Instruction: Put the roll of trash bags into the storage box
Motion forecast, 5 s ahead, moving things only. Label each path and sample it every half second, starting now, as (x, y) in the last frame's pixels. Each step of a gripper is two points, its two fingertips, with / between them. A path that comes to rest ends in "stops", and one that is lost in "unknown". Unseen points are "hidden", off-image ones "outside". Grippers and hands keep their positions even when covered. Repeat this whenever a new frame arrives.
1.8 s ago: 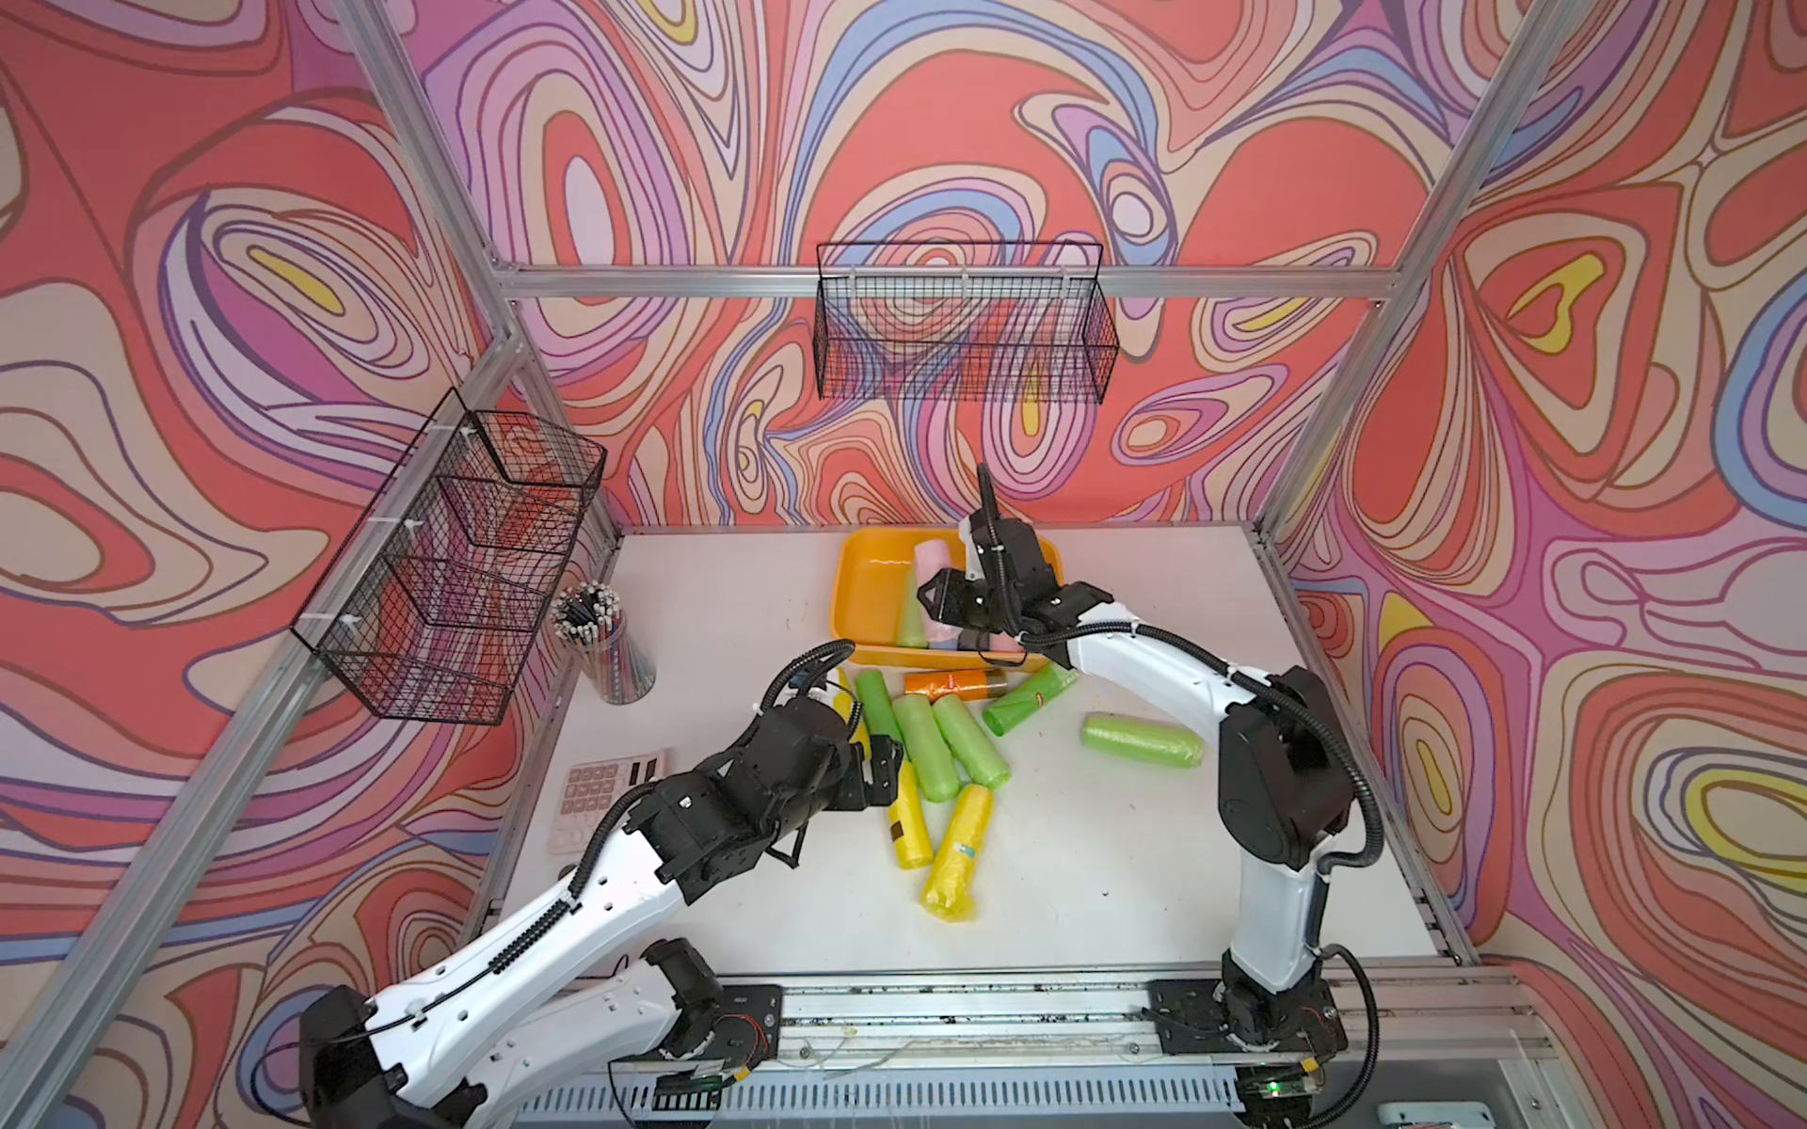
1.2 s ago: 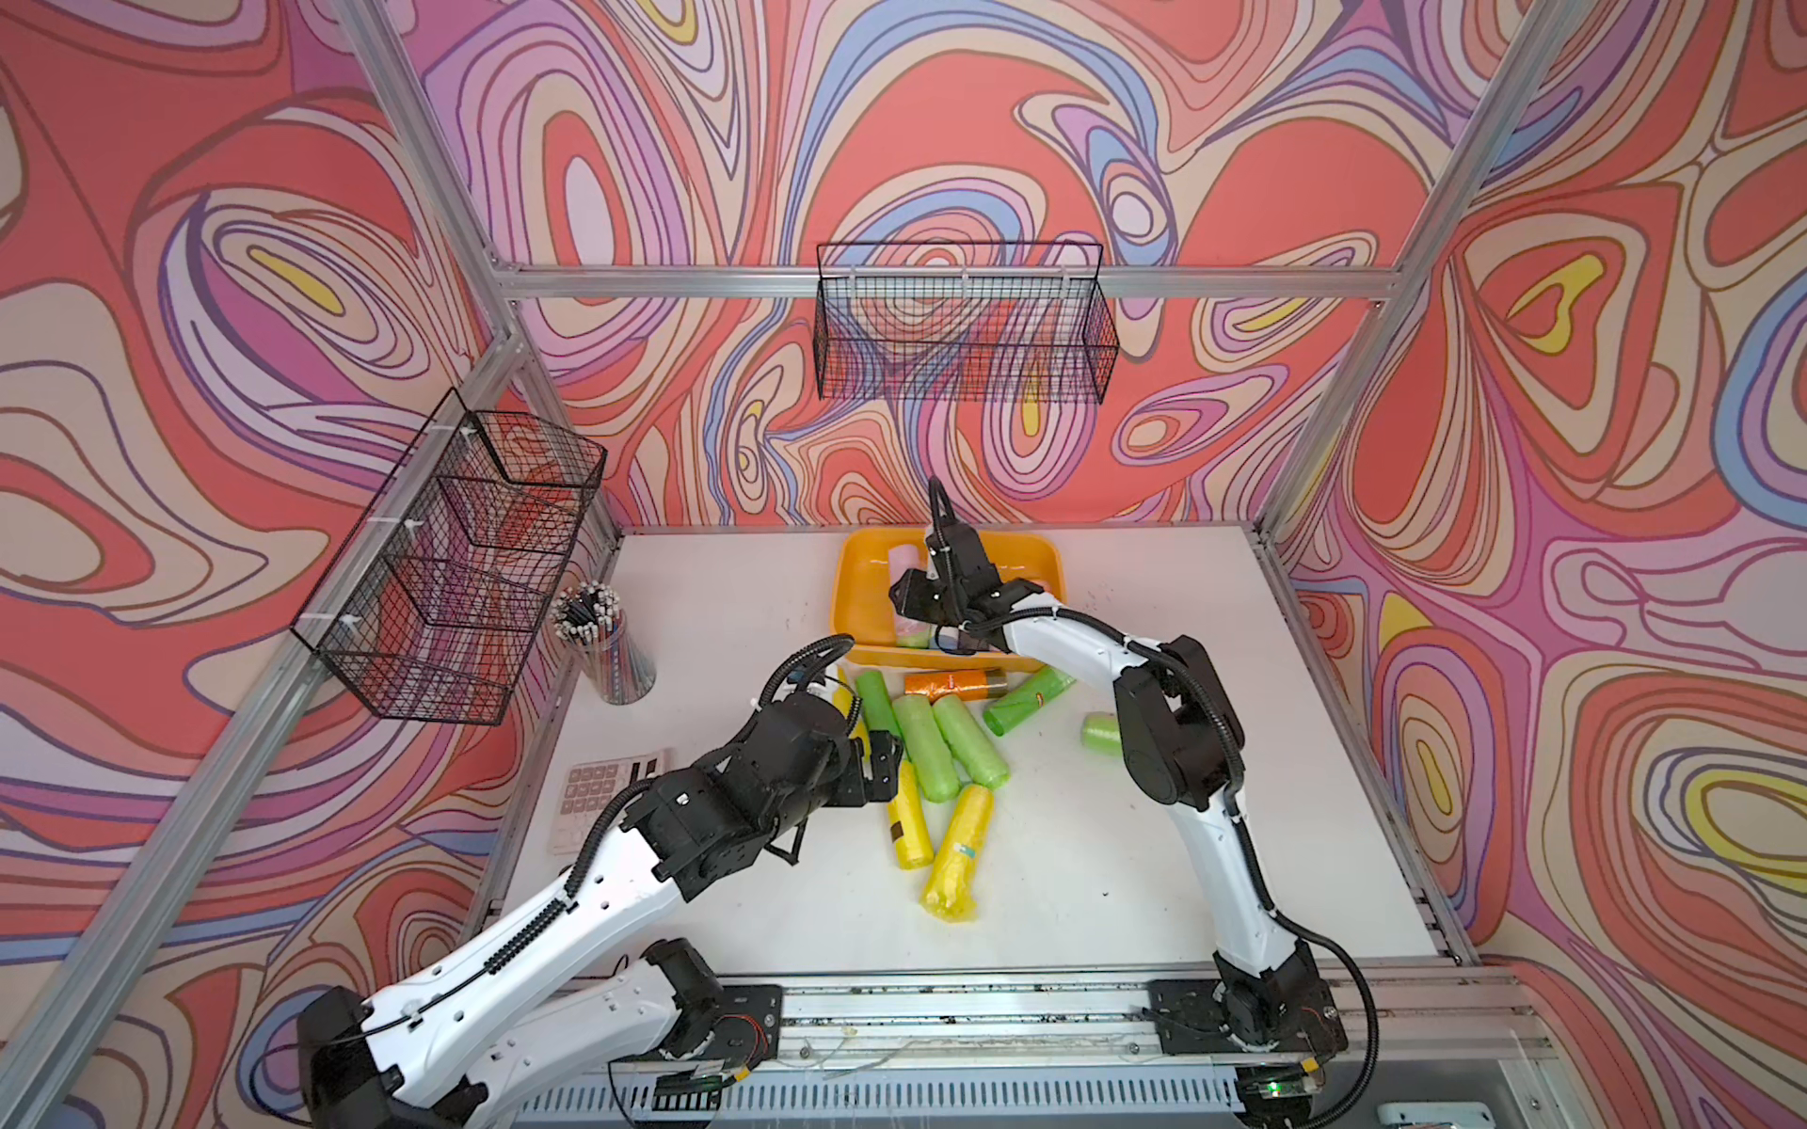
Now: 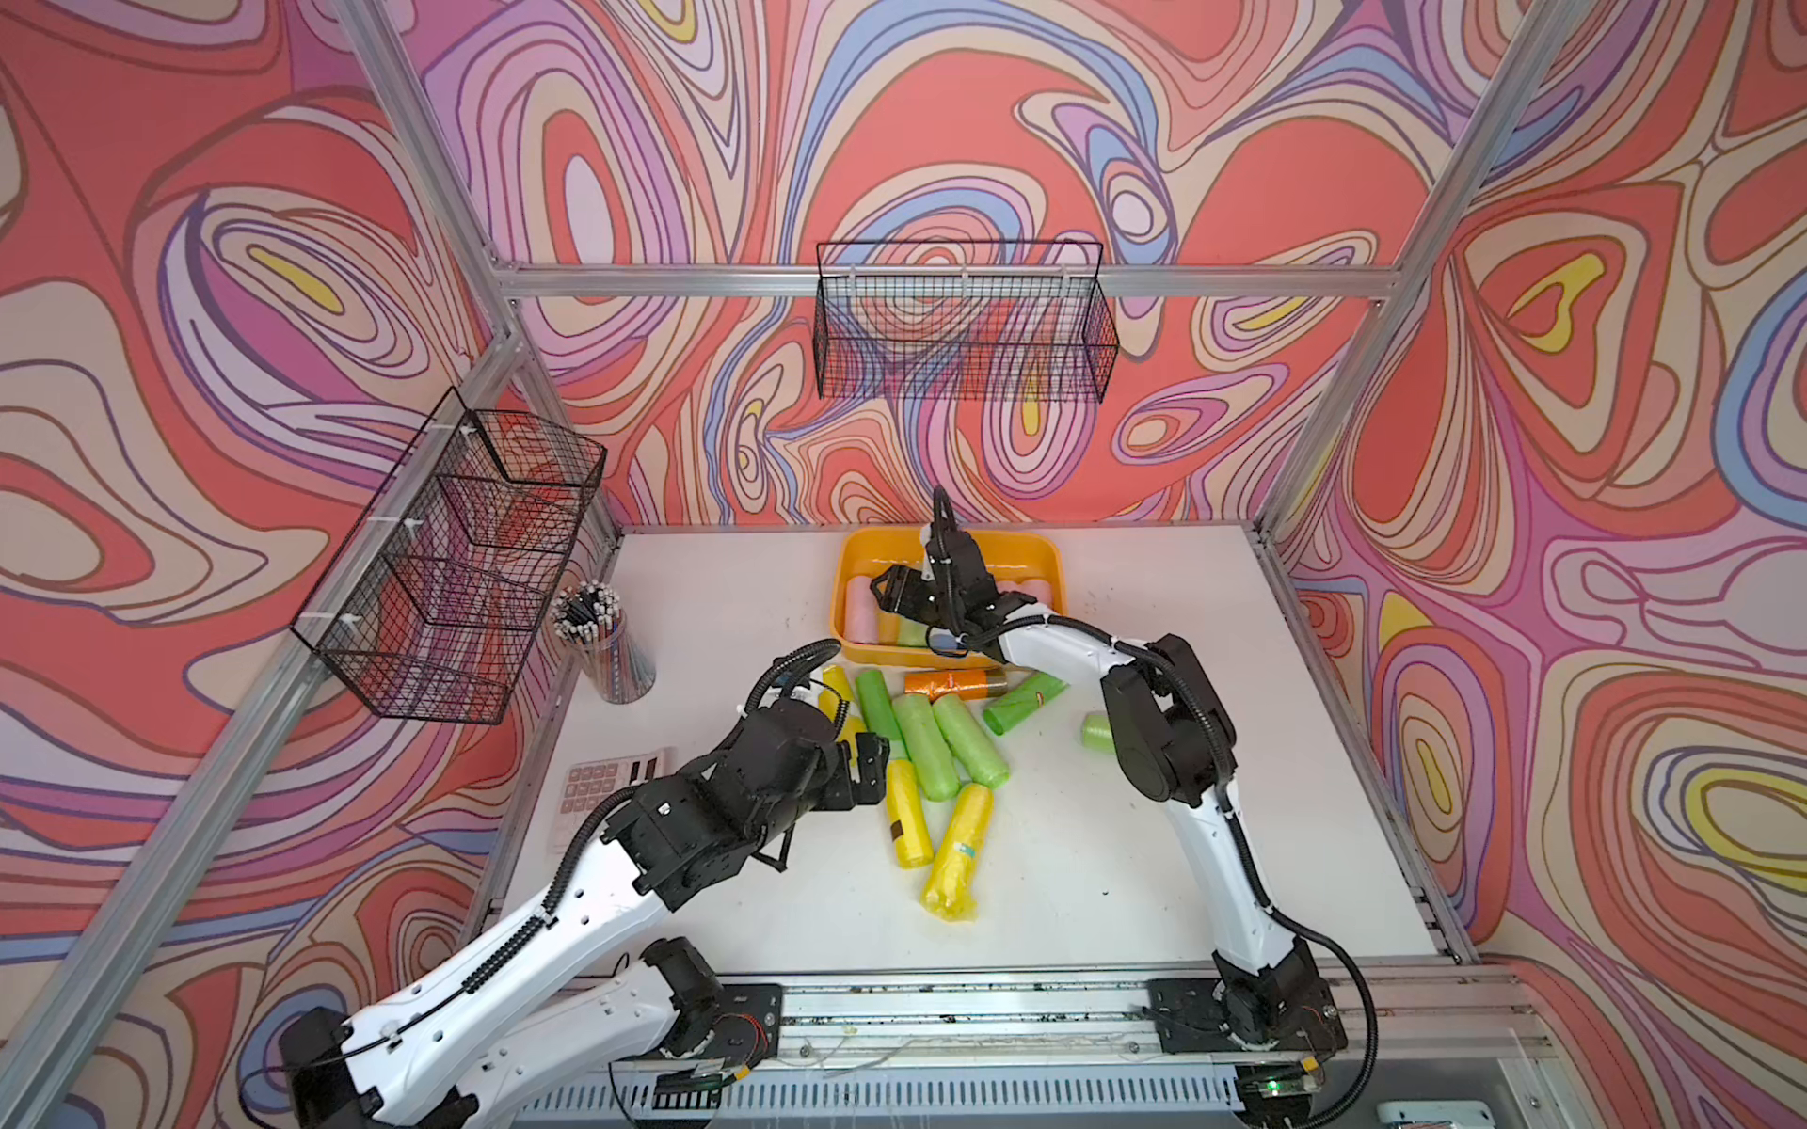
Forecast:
yellow roll with loose end: (960, 850) (960, 850) (960, 850) (960, 850) (960, 850) (960, 850) (960, 850) (960, 852) (965, 850) (966, 813) (966, 769)
robot's left gripper: (811, 749)/(887, 746) (785, 756)/(861, 748) (827, 775)/(899, 768) (888, 793)/(954, 794) (927, 802)/(984, 808) (936, 814)/(985, 820) (940, 826)/(986, 836) (950, 833)/(986, 842) (967, 830)/(988, 835) (970, 790)/(992, 795) (973, 745)/(995, 749)
robot's right gripper: (871, 583)/(902, 594) (906, 517)/(960, 528) (975, 593)/(1033, 598) (1041, 680)/(1100, 684) (1055, 747)/(1111, 751) (1056, 760)/(1110, 767) (1066, 761)/(1119, 770) (1077, 762)/(1130, 773) stops

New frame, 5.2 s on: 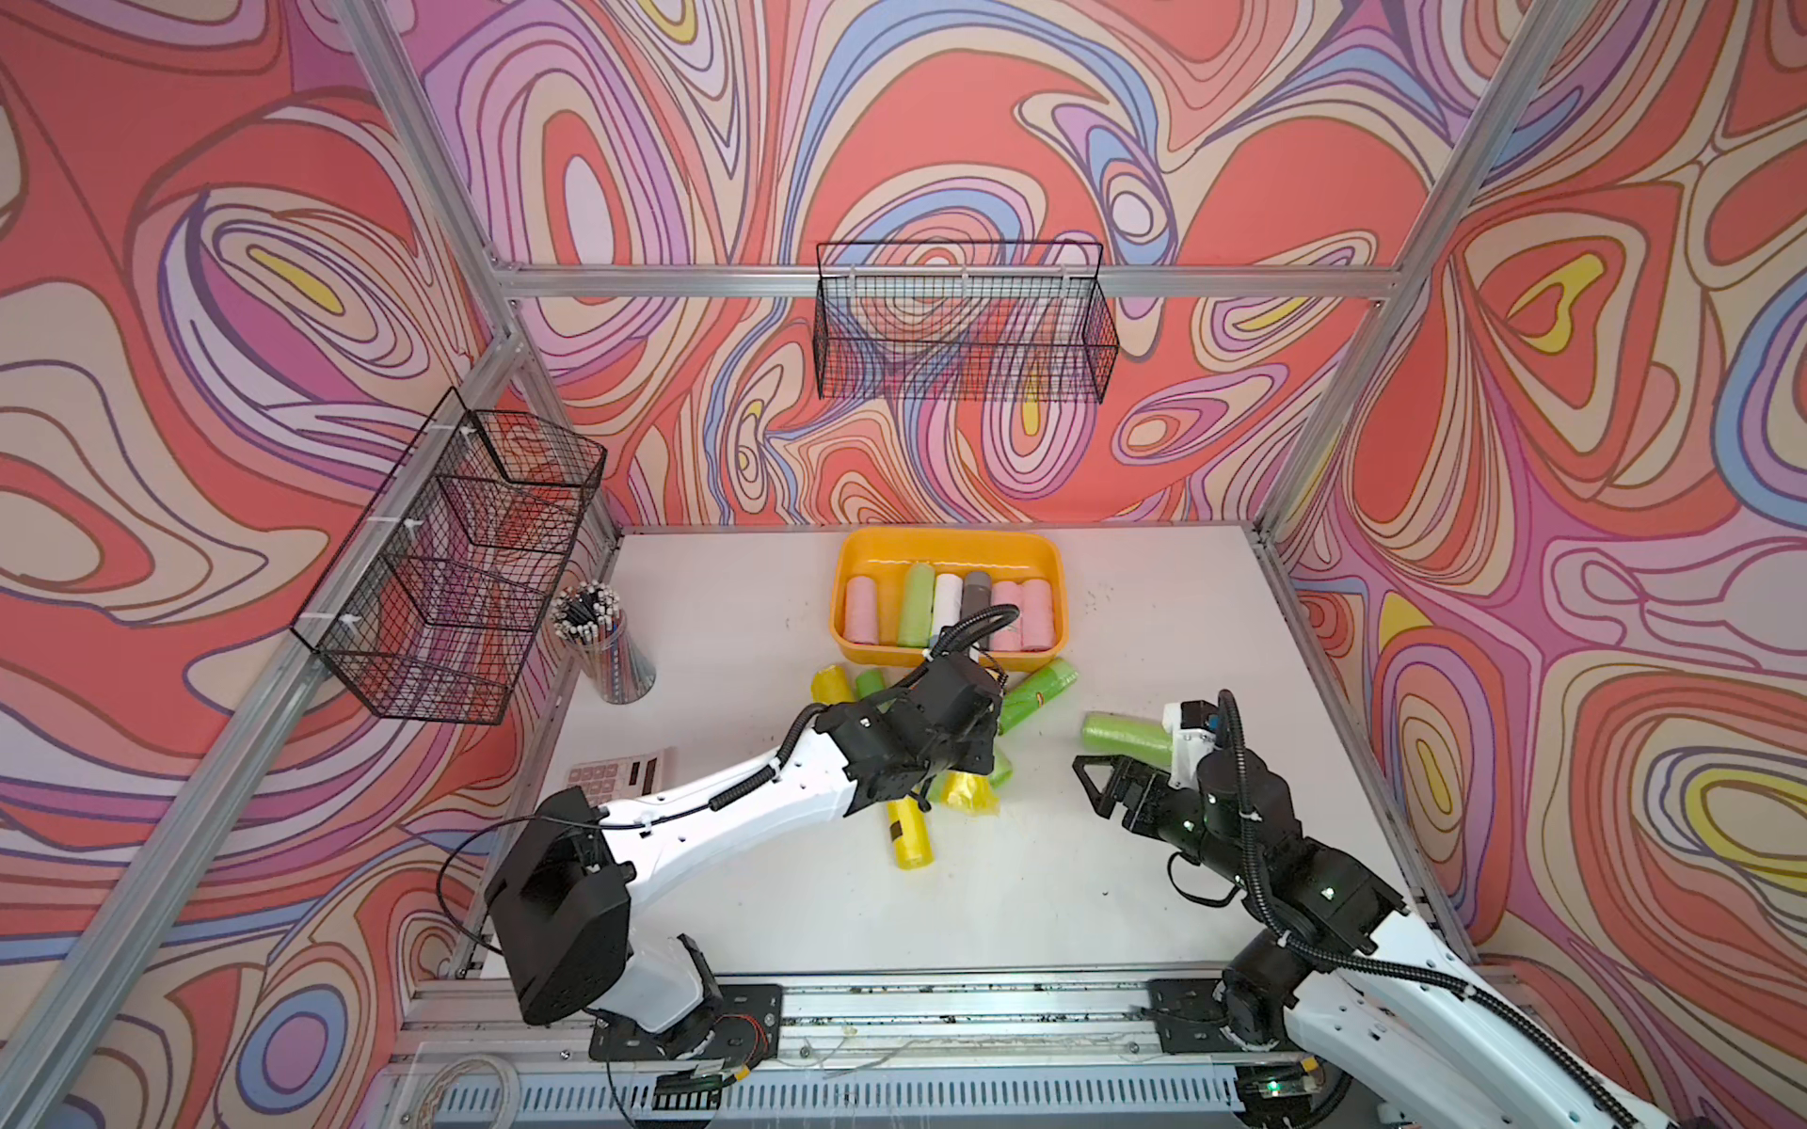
yellow roll with loose end: (966, 751) (958, 708) (960, 652) (929, 616) (909, 604) (904, 604) stops
robot's left gripper: (969, 724)/(991, 727) (952, 689)/(975, 690) (953, 630)/(975, 631) (922, 591)/(943, 594) (897, 579)/(916, 583) (892, 573)/(911, 577) (891, 587)/(909, 591) (877, 584)/(925, 593) (870, 553)/(939, 561) (842, 596)/(917, 596) (824, 702)/(890, 699)
robot's right gripper: (1076, 762)/(1125, 779) (1066, 762)/(1116, 776) (1065, 760)/(1114, 773) (1070, 765)/(1119, 778) (1071, 768)/(1120, 781) (1073, 769)/(1121, 783) (1068, 771)/(1118, 786) (1067, 771)/(1116, 786) (1073, 757)/(1131, 770) (1071, 726)/(1138, 732) (1053, 713)/(1123, 711)

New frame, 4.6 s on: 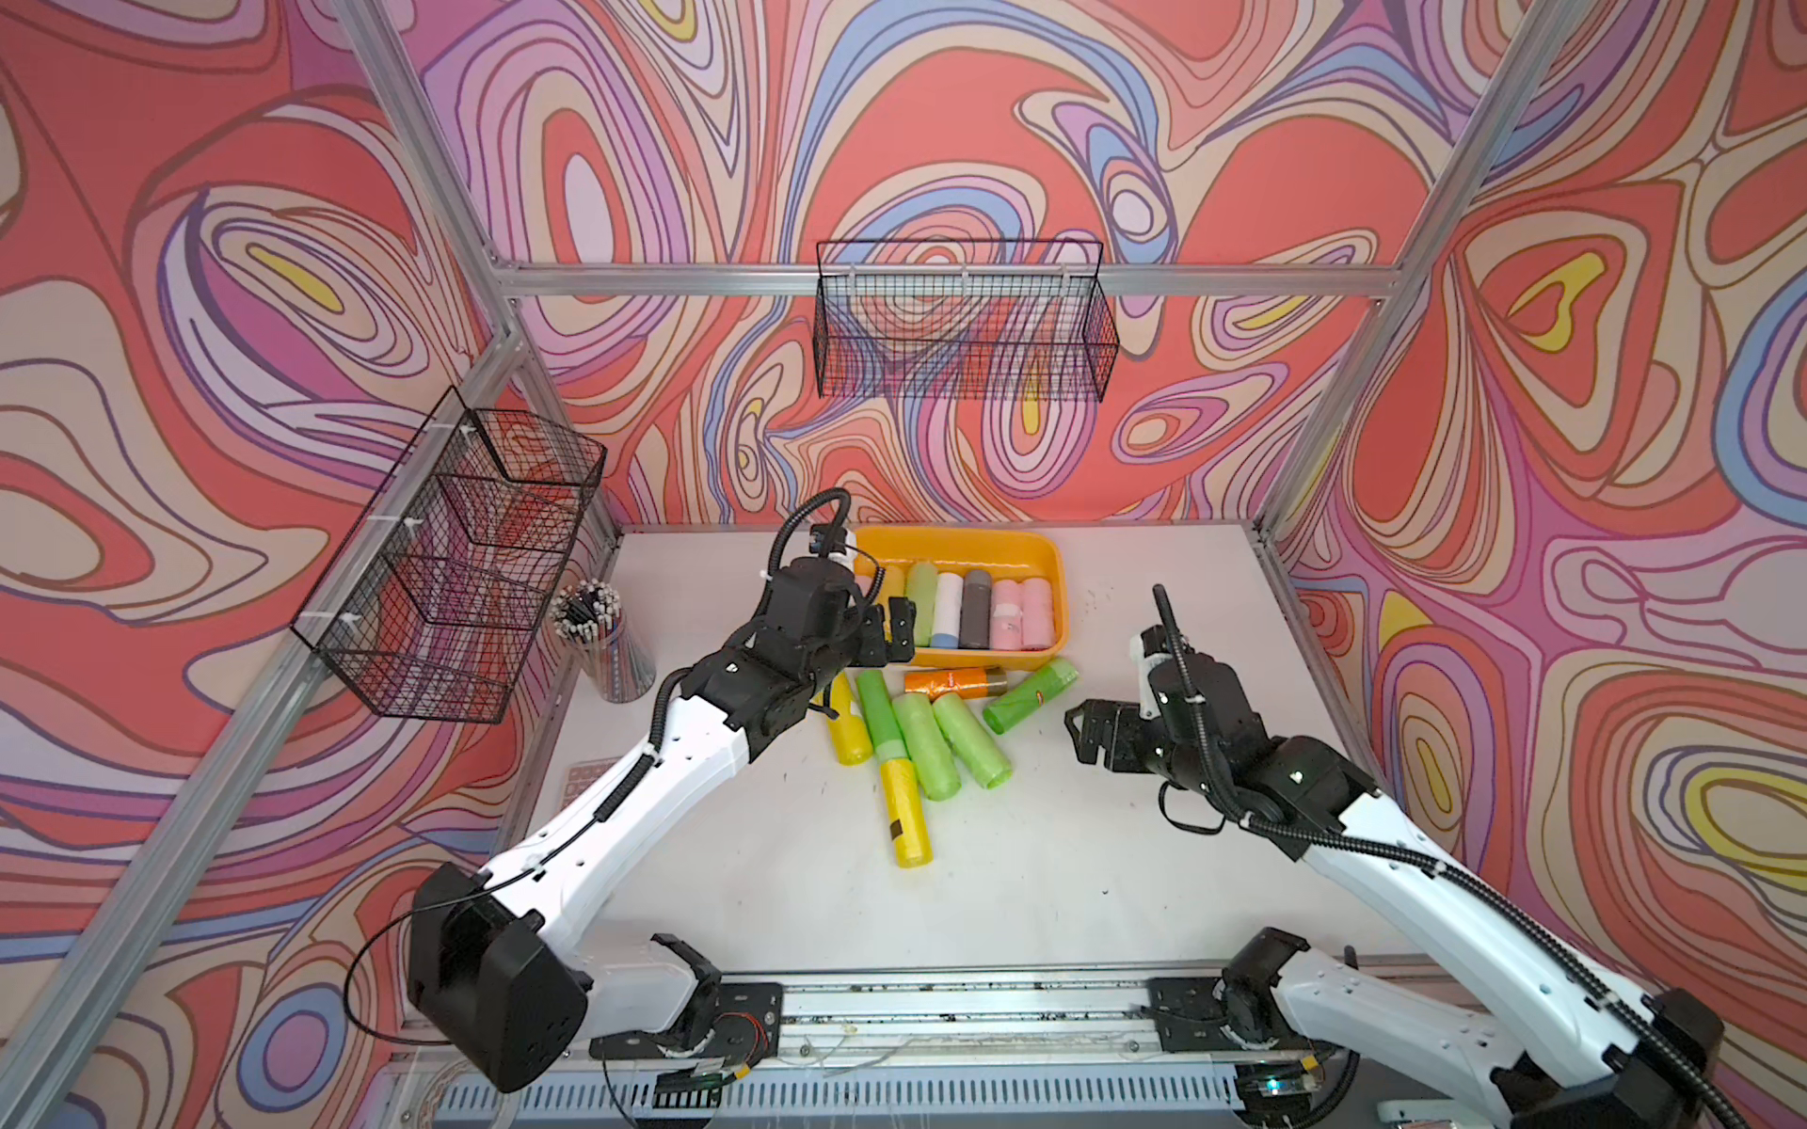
light green trash bag roll: hidden hidden (1141, 739) (1141, 740) (1144, 741) (1146, 742) (1146, 757) (1133, 768) (1121, 778) (1110, 779) (1101, 764)
robot's left gripper: (840, 610)/(914, 610) (816, 714)/(882, 711) (812, 725)/(876, 722) (819, 731)/(879, 726) (813, 743)/(874, 736) stops
robot's right gripper: (1067, 719)/(1135, 723) (1054, 716)/(1124, 712) (1053, 723)/(1118, 706) (1072, 738)/(1135, 720) (1084, 740)/(1148, 725) (1086, 736)/(1150, 722) (1087, 745)/(1147, 730) (1091, 749)/(1135, 739) (1092, 750)/(1120, 745) (1080, 740)/(1105, 739) (1072, 728)/(1097, 728)

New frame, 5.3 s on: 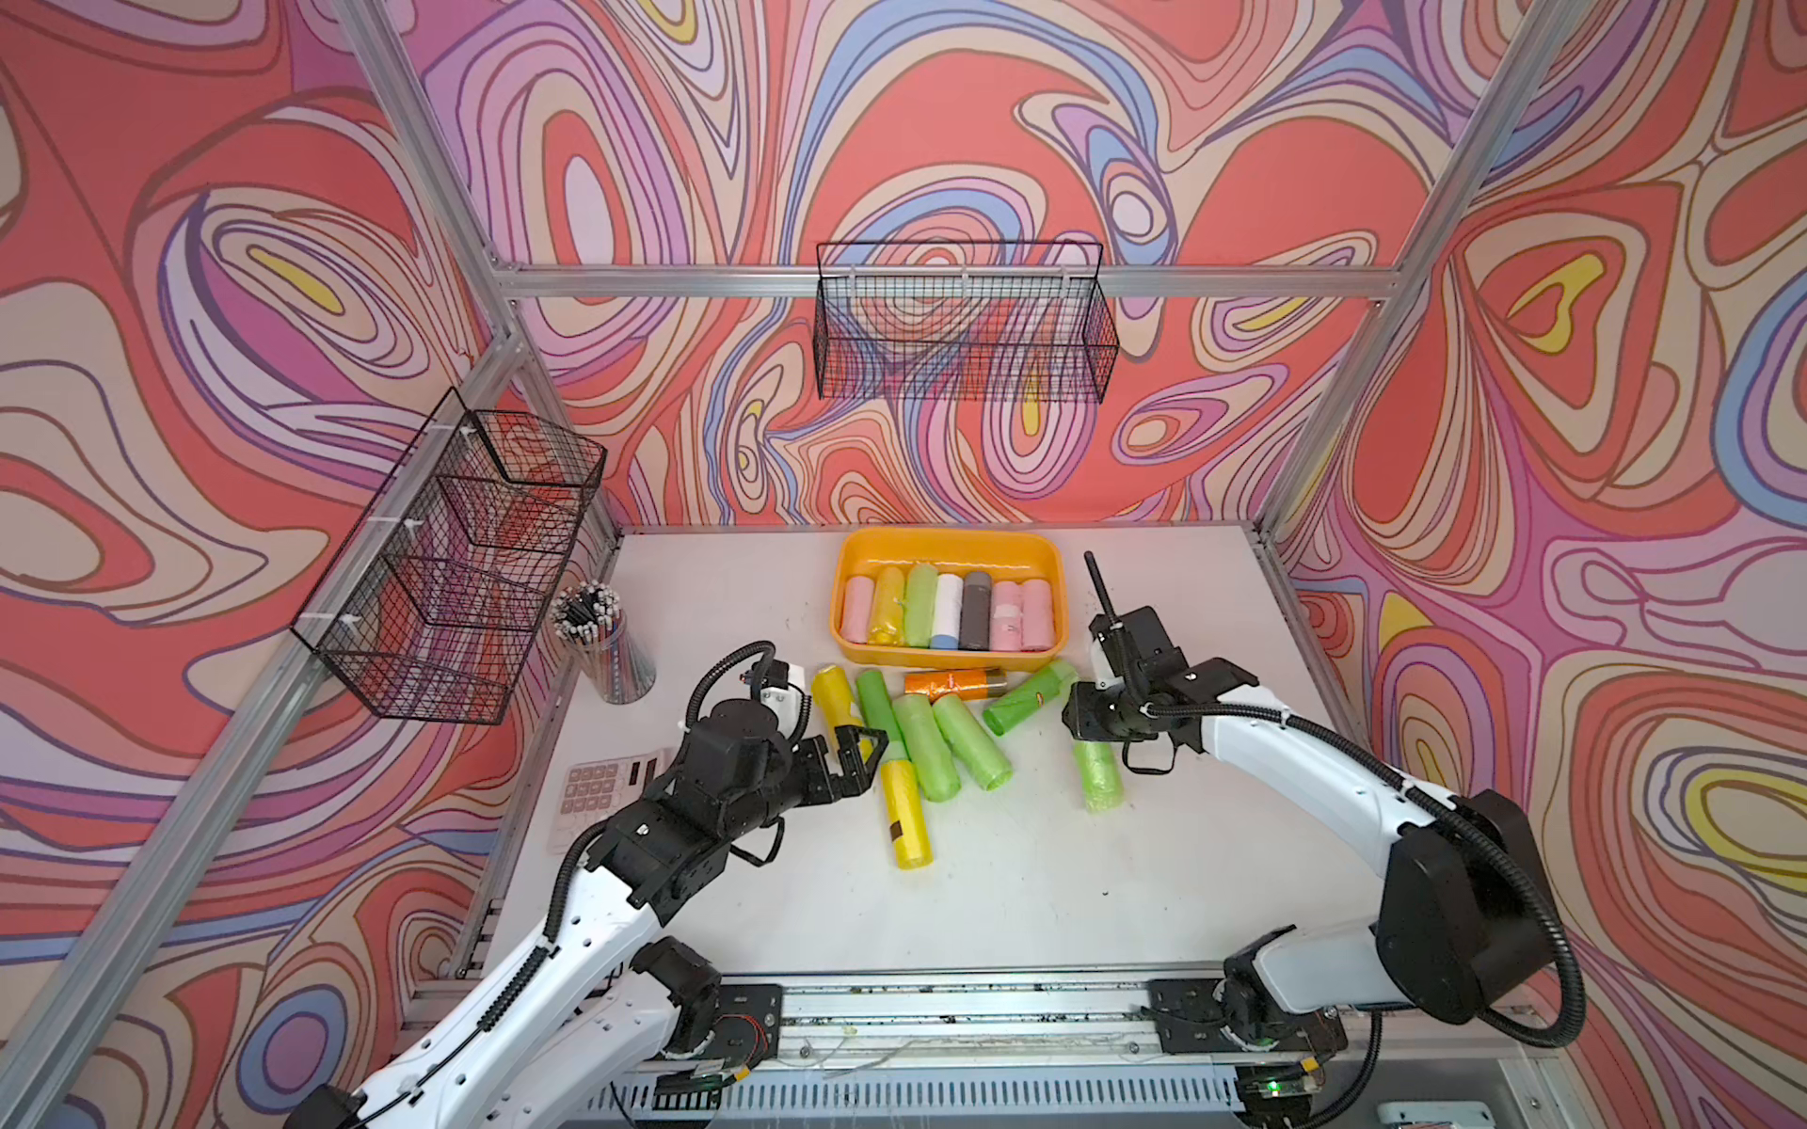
light green trash bag roll: (1093, 754) (1080, 734) (1066, 707) (1045, 683) (1021, 663) (1009, 634) (1014, 604) (1026, 604) stops
robot's right gripper: (1066, 717)/(1090, 718) (1054, 700)/(1077, 702) (1042, 676)/(1064, 678) (1020, 656)/(1042, 659) (999, 636)/(1019, 639) (976, 596)/(996, 599) (998, 580)/(1019, 583) (1011, 584)/(1032, 587) (1007, 580)/(1054, 586) (1023, 588)/(1076, 597) (1046, 668)/(1091, 675)

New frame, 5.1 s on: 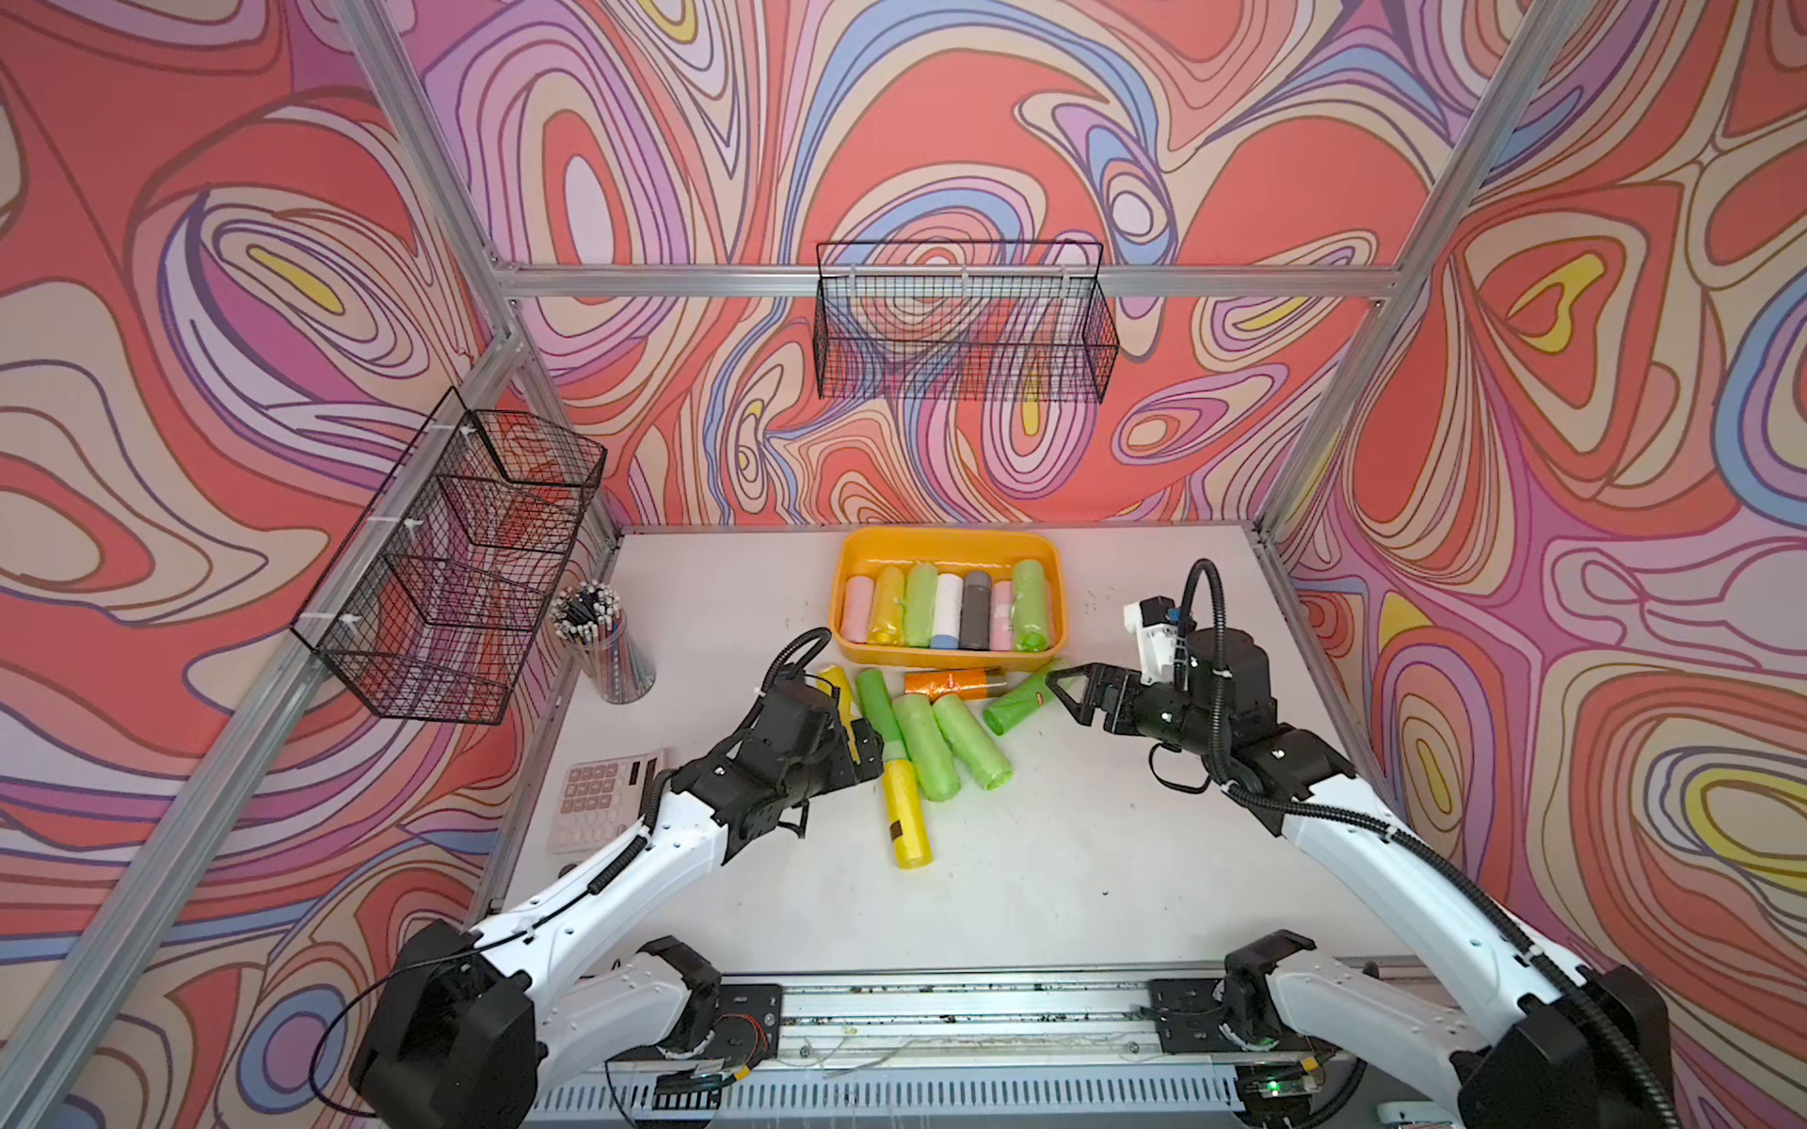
robot's left gripper: (815, 762)/(880, 742) (826, 741)/(891, 720) (820, 738)/(881, 718) (821, 734)/(875, 720) (820, 733)/(857, 725) (817, 735)/(855, 727) (823, 740)/(861, 732) (829, 743)/(855, 738) (830, 742)/(853, 738) (831, 730)/(854, 726) (849, 726)/(871, 723)

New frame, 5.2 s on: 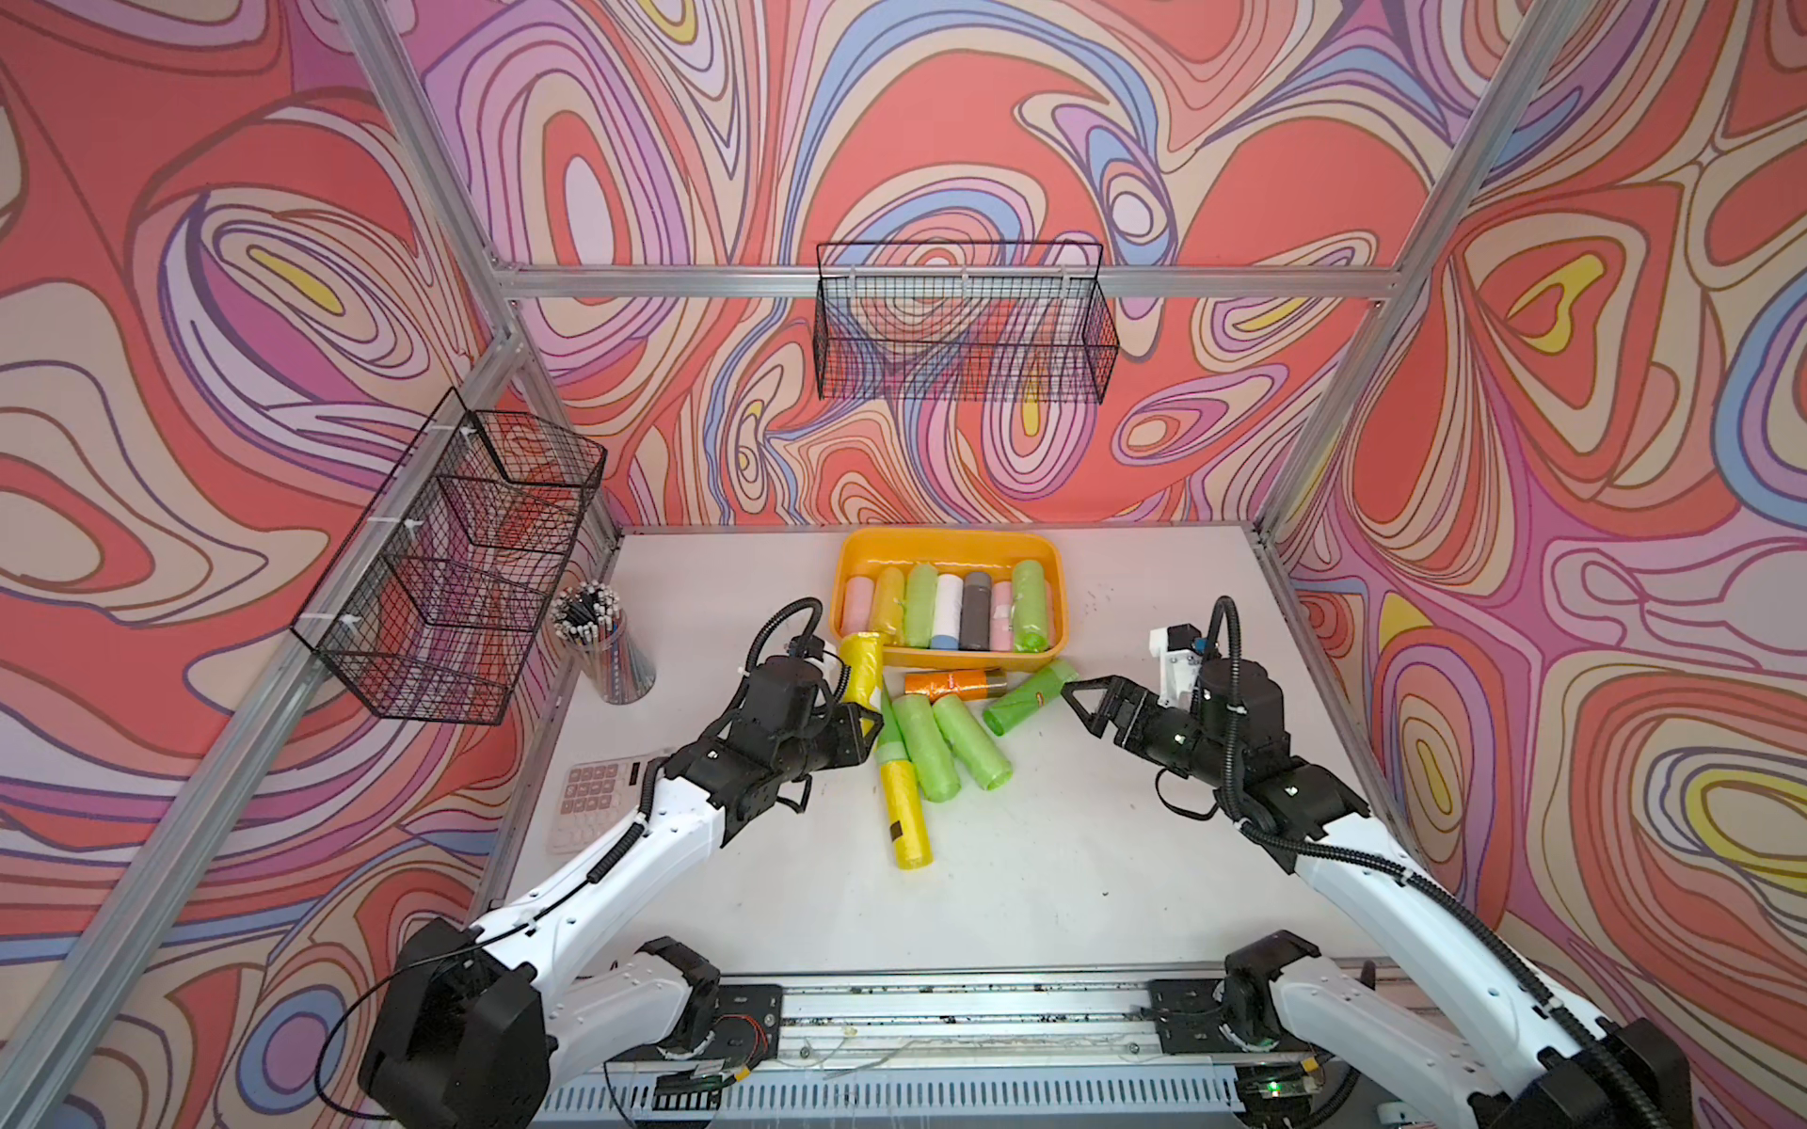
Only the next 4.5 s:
yellow trash bag roll: (858, 686) (881, 660) (901, 620) (903, 593) hidden hidden hidden (872, 602) (870, 604) hidden
robot's left gripper: (857, 724)/(878, 721) (880, 696)/(900, 691) (896, 645)/(917, 642) (900, 622)/(922, 620) (880, 611)/(901, 608) (878, 617)/(899, 615) (866, 616)/(887, 612) (862, 617)/(883, 614) (845, 614)/(897, 606) (855, 615)/(915, 609)
robot's right gripper: (1065, 688)/(1105, 709) (1066, 693)/(1107, 715) (1066, 681)/(1101, 702) (1073, 688)/(1111, 704) (1077, 697)/(1120, 713) (1078, 699)/(1123, 714) (1080, 700)/(1125, 715) (1080, 699)/(1126, 715) (1082, 701)/(1128, 717) (1096, 696)/(1150, 712)

